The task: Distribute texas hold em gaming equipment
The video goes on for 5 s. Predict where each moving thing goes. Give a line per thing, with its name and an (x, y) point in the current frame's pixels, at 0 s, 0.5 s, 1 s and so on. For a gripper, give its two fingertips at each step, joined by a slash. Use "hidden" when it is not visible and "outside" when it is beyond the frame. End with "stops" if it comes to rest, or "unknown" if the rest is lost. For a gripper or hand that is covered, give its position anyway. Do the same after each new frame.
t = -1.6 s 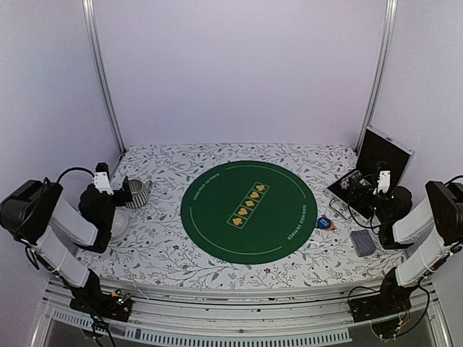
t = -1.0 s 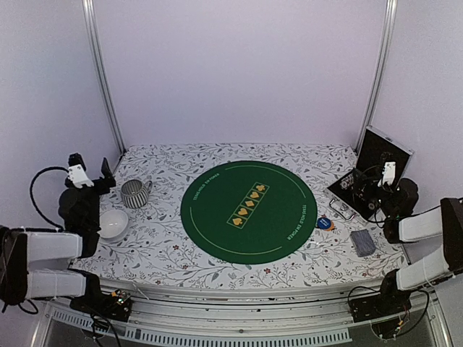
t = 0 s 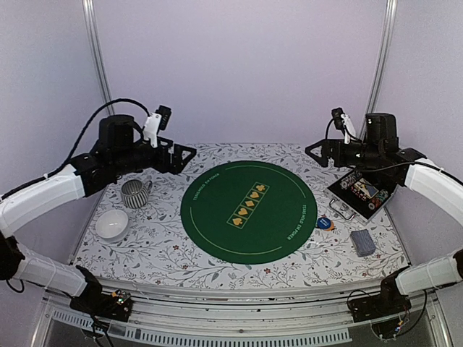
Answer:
clear round dealer button: (313, 248) (313, 248) (313, 248) (313, 248) (313, 248) (313, 250) (311, 248) (297, 235) (229, 243) (220, 246) (219, 247)
robot's left gripper: (173, 144)/(196, 152) (195, 167)/(216, 179) (190, 167)/(210, 179) (193, 172)/(213, 183) (186, 171)/(207, 185) (186, 171)/(207, 185) (186, 171)/(207, 185) (186, 171)/(206, 185) (158, 152)/(184, 162) stops
robot's right gripper: (306, 151)/(324, 150) (304, 206)/(329, 202) (307, 228)/(333, 224) (305, 244)/(331, 237) (303, 254)/(329, 245) (307, 258)/(327, 250) (307, 256)/(323, 249) (294, 238)/(309, 231) (223, 250)/(235, 240) (217, 254)/(229, 243) (218, 248)/(238, 228)

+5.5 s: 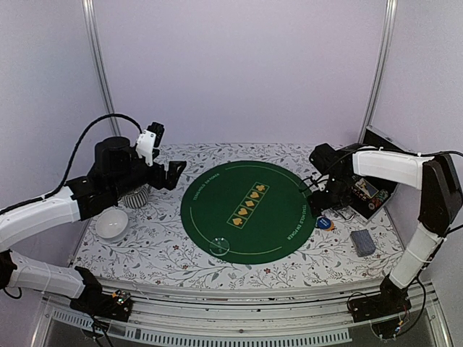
blue small blind button: (323, 223) (323, 223) (328, 222) (330, 222) (332, 222) (334, 223) (334, 223) (334, 223) (330, 226) (326, 227) (323, 227)
robot's right gripper: (313, 217)/(334, 209) (317, 221)/(334, 215) (319, 224)/(330, 220) (320, 224)/(330, 221) (318, 226)/(335, 220) (324, 219)/(341, 215) (327, 221)/(343, 219) (327, 222)/(337, 221) (322, 225)/(332, 224) (317, 228)/(325, 226) (318, 227)/(322, 226)

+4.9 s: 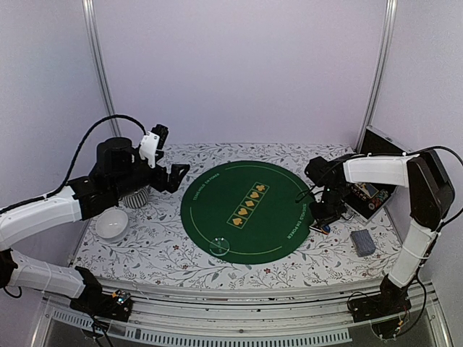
blue small blind button: (323, 227) (318, 226) (319, 226) (307, 216) (265, 196) (247, 193) (246, 194) (247, 195) (245, 197) (236, 196) (224, 191)
orange big blind button: (323, 228) (318, 227) (319, 228) (305, 217) (262, 197) (243, 194) (242, 196) (242, 196) (240, 198) (219, 188) (192, 171)
black triangular all-in marker: (318, 228) (317, 241) (318, 244) stops
robot's left gripper: (163, 154)/(189, 167) (163, 154)/(189, 167) (163, 154)/(189, 167) (168, 154)/(192, 169) (211, 179)/(217, 200) (232, 190)/(233, 203) (236, 195)/(236, 199) (234, 195)/(234, 196) (231, 196)/(231, 197) (229, 207)/(229, 208) (192, 170)/(193, 170)
robot's right gripper: (318, 227)/(323, 225) (313, 225)/(315, 223) (318, 223)/(320, 223) (310, 216)/(312, 216) (264, 196)/(265, 195) (249, 194)/(249, 194) (250, 194)/(249, 193) (251, 192)/(251, 191) (250, 194)/(250, 193) (259, 196)/(259, 195) (243, 174)/(243, 174)

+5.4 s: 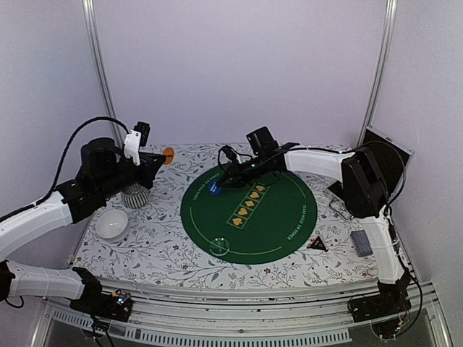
blue small blind button: (214, 187) (204, 197) (199, 198) (199, 202) (199, 202) hidden hidden hidden hidden (199, 202) (199, 202)
orange big blind button: (167, 155) (164, 157) (165, 157) (166, 158) (203, 171) (206, 170) (209, 169) (215, 165) (244, 149) (268, 171) (283, 177)
robot's left gripper: (163, 157)/(163, 158) (160, 159)/(160, 159) (161, 159)/(161, 159) (162, 160)/(163, 160) (196, 174)/(197, 175) (208, 177)/(208, 178) (208, 175)/(208, 176) (208, 174)/(209, 176) (215, 162)/(223, 191) (185, 148)/(206, 173) (185, 153)/(206, 177)
robot's right gripper: (218, 186)/(218, 186) (207, 194)/(208, 194) (202, 195)/(203, 196) (202, 187)/(215, 194) (224, 122)/(236, 125) (221, 158)/(229, 160) (217, 166)/(219, 167) (217, 165)/(217, 166) (254, 142)/(254, 142) (270, 173)/(270, 173) (295, 173)/(295, 173)

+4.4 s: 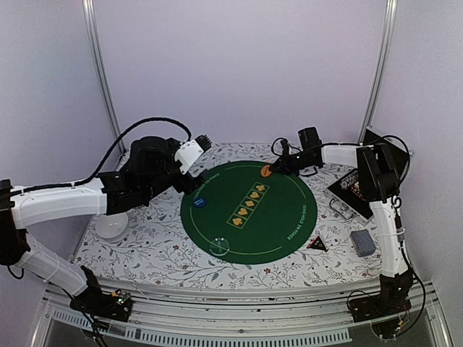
orange big blind button: (266, 171) (281, 177) (295, 183) stops
robot's left gripper: (185, 146)/(206, 172) (185, 153)/(207, 177) (184, 154)/(206, 178) (184, 153)/(205, 178) (179, 149)/(203, 173) (165, 139)/(192, 156) (151, 146)/(177, 158) (149, 150)/(175, 161) (149, 152)/(175, 163) (151, 154)/(176, 165) (152, 155)/(177, 166)
robot's right gripper: (270, 169)/(270, 169) (293, 173)/(293, 173) (298, 181)/(299, 181) (303, 171)/(312, 175) (328, 152)/(353, 152) (340, 167)/(365, 166) (338, 177)/(362, 173) (340, 178)/(363, 174) (341, 180)/(355, 174) (341, 182)/(357, 174) (343, 184)/(355, 176)

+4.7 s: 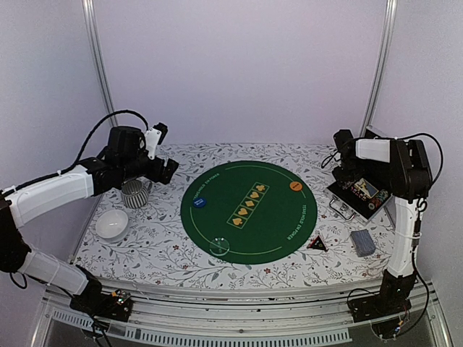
robot's right gripper: (342, 183)/(357, 174) (343, 183)/(354, 177) stops

